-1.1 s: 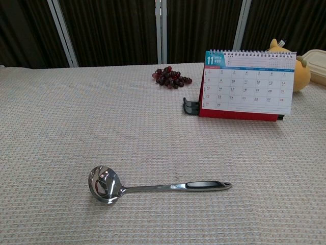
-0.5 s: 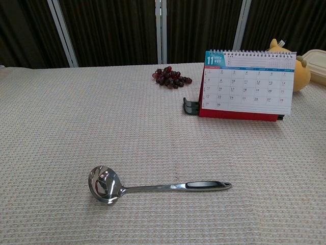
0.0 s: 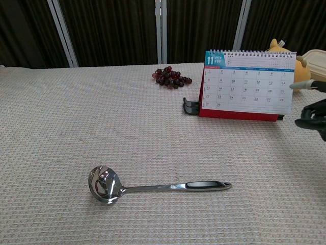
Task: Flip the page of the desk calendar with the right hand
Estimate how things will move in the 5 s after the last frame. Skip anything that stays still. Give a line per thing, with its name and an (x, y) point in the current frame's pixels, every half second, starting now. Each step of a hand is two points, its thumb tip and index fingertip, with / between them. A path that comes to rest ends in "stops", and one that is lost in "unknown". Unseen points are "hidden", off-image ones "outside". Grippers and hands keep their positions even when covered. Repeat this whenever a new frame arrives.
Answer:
red desk calendar: (247, 85) (247, 85) (246, 85) (246, 85) (245, 85) (244, 84) (238, 81) (238, 78) (238, 69) (240, 61) (240, 64)
black plastic clamp stand: (233, 110) (233, 110) (233, 110) (233, 110) (233, 110) (232, 109) (228, 107) stops
right robot hand: (295, 122)/(290, 86) (265, 130)/(265, 105) (263, 118)/(267, 101) (262, 105)/(267, 99) (264, 109)/(269, 103) (259, 110)/(266, 104) (243, 105)/(250, 99) (243, 88)/(248, 81) (255, 55)/(253, 50) (274, 11)/(274, 4) (267, 31)/(271, 10)

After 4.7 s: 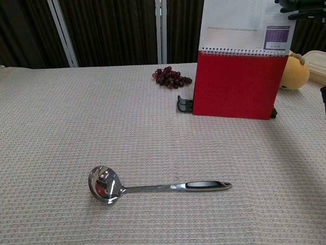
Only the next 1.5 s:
red desk calendar: (241, 61) (239, 66) (237, 74) (234, 81)
right robot hand: (280, 3)/(278, 0) (258, 51)/(267, 16) (253, 55)/(260, 20) (248, 59)/(255, 23)

